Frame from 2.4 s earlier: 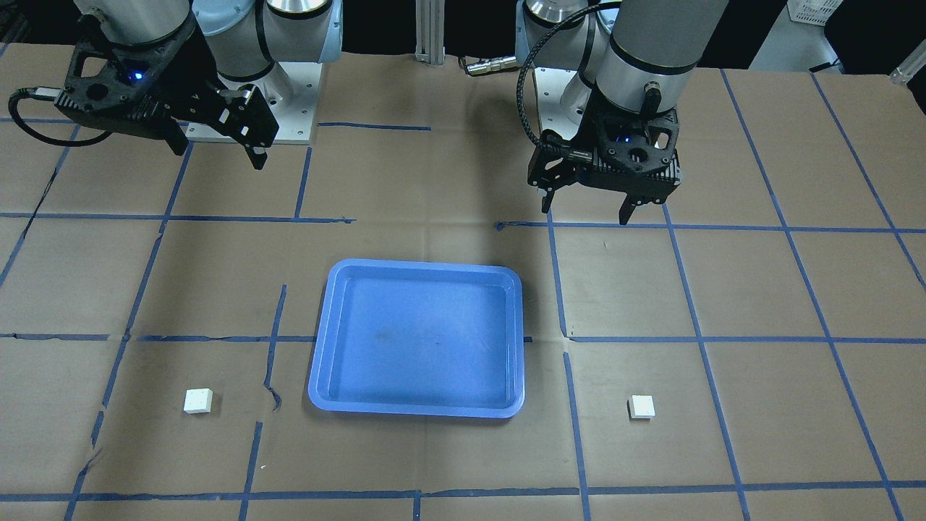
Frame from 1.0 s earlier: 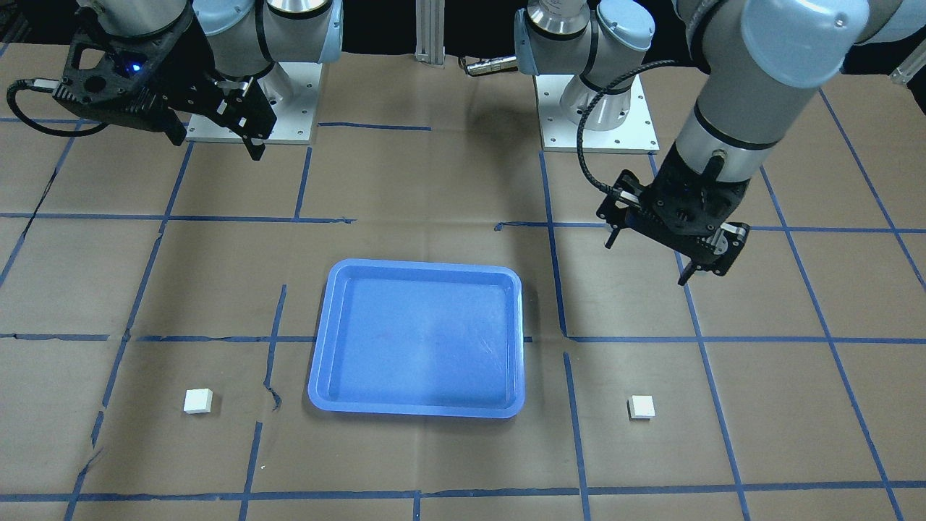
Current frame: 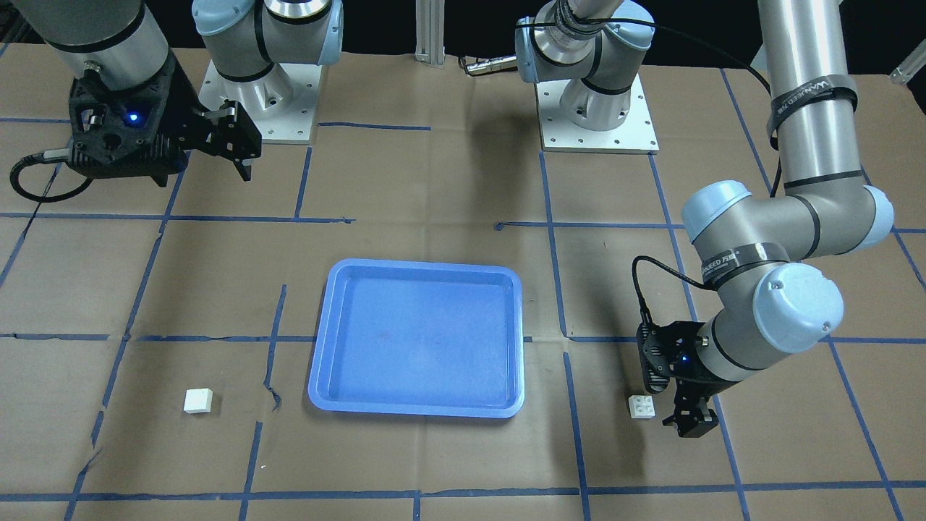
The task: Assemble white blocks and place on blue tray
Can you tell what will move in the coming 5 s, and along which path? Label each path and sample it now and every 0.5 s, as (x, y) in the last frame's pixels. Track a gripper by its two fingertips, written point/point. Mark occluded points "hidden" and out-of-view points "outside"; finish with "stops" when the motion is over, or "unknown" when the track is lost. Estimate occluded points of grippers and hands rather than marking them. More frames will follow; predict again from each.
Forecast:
white block: (641, 407) (641, 407) (641, 407) (641, 407) (574, 382) (505, 357) (450, 335) (435, 326) (428, 321) stops
robot's left gripper: (667, 420)/(656, 364) (645, 420)/(641, 368) (641, 419)/(638, 378) (646, 413)/(644, 392) (611, 398)/(609, 376) (500, 366)/(499, 345) (446, 344)/(446, 324) (435, 334)/(436, 316) (429, 330)/(430, 312) (429, 330)/(430, 311) (429, 338)/(431, 301)
robot's right gripper: (242, 176)/(165, 181) (142, 184)/(65, 223) (108, 221)/(58, 285) (116, 272)/(97, 339) (140, 315)/(132, 378) (160, 347)/(153, 407) (180, 370)/(172, 429) (198, 367)/(190, 423) (205, 367)/(198, 418) (205, 377)/(200, 413) (203, 386)/(200, 408)

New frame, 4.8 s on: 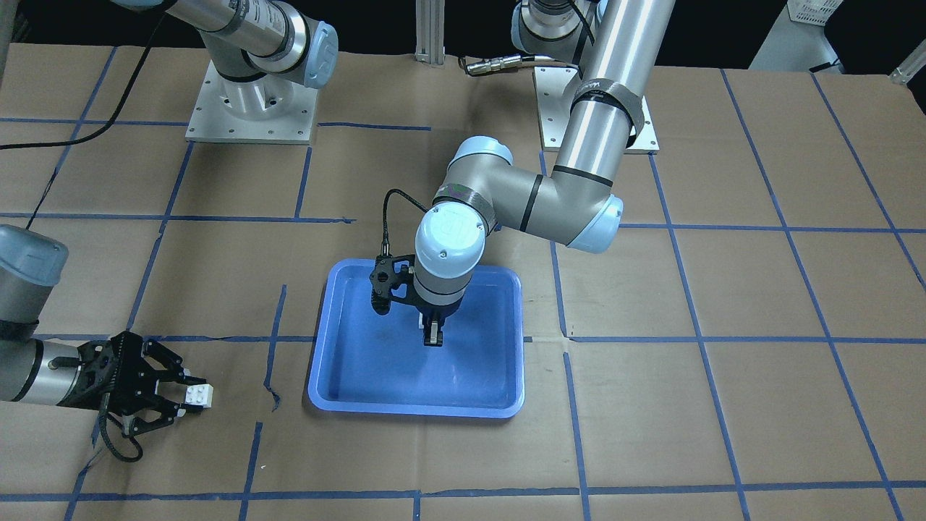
white block: (198, 395) (189, 393) (180, 391) (233, 336) (298, 305) (343, 307) (386, 312) (397, 314) (402, 315) stops
robot's left gripper: (429, 333)/(430, 308) (430, 339)/(432, 297) (460, 318)/(457, 270) (523, 250)/(511, 199) (577, 212)/(543, 160) (610, 197)/(549, 165) (628, 187)/(558, 174) (628, 181)/(557, 174) (628, 175)/(559, 171) stops
robot's right gripper: (204, 382)/(200, 411) (199, 388)/(195, 410) (187, 382)/(182, 406) (239, 328)/(235, 350) (304, 296)/(301, 316) (365, 296)/(362, 315) (396, 303)/(393, 322) (399, 308)/(395, 326) (406, 310)/(403, 328) (411, 304)/(409, 322) (412, 303)/(410, 321)

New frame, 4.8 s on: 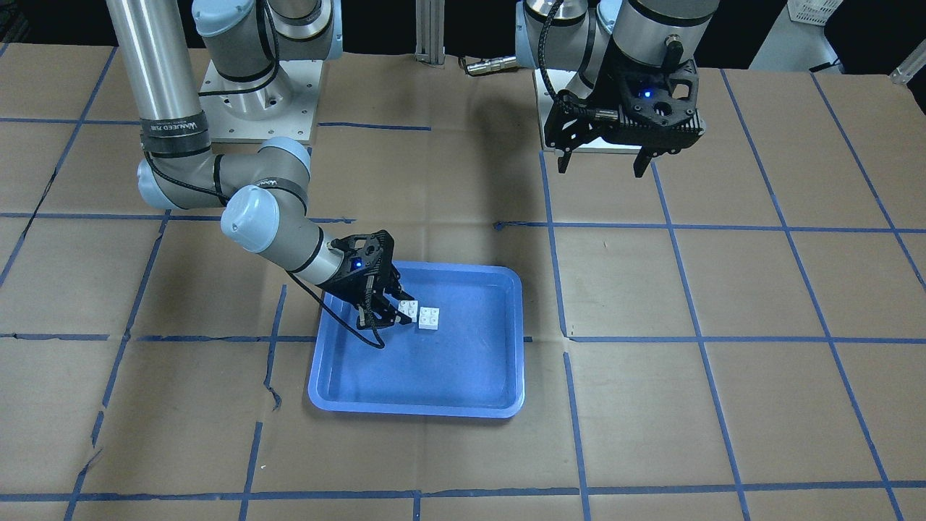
robot's right gripper: (412, 303)/(410, 321) (413, 305)/(410, 322) (413, 307)/(410, 324) (413, 307)/(411, 324) (414, 307)/(411, 324) (414, 307)/(411, 325) (414, 308)/(412, 326) (414, 307)/(411, 328) (413, 297)/(405, 340) (405, 304)/(392, 353) (372, 316)/(339, 365)

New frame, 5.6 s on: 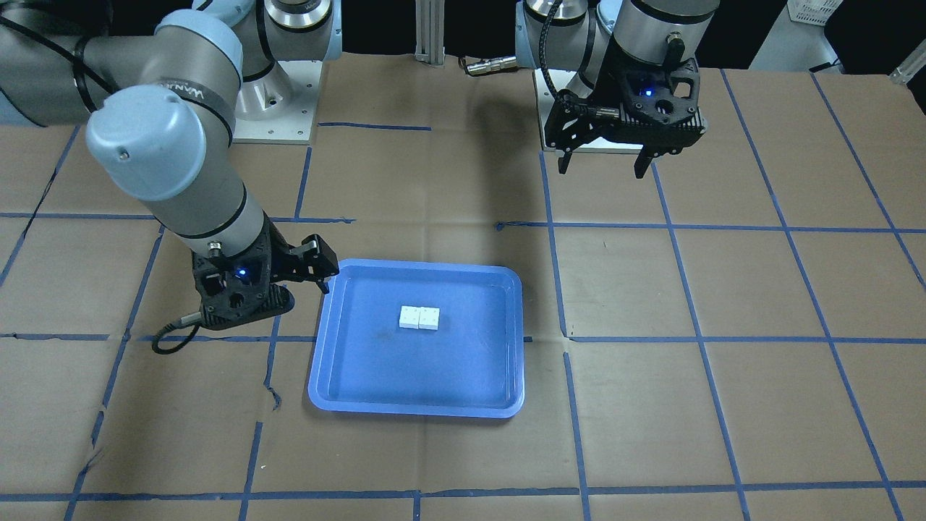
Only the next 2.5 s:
robot's right gripper: (325, 290)/(260, 308) (279, 237)/(205, 236) (242, 197)/(164, 192) (243, 180)/(165, 174) (253, 175)/(176, 170) (254, 175)/(178, 170)

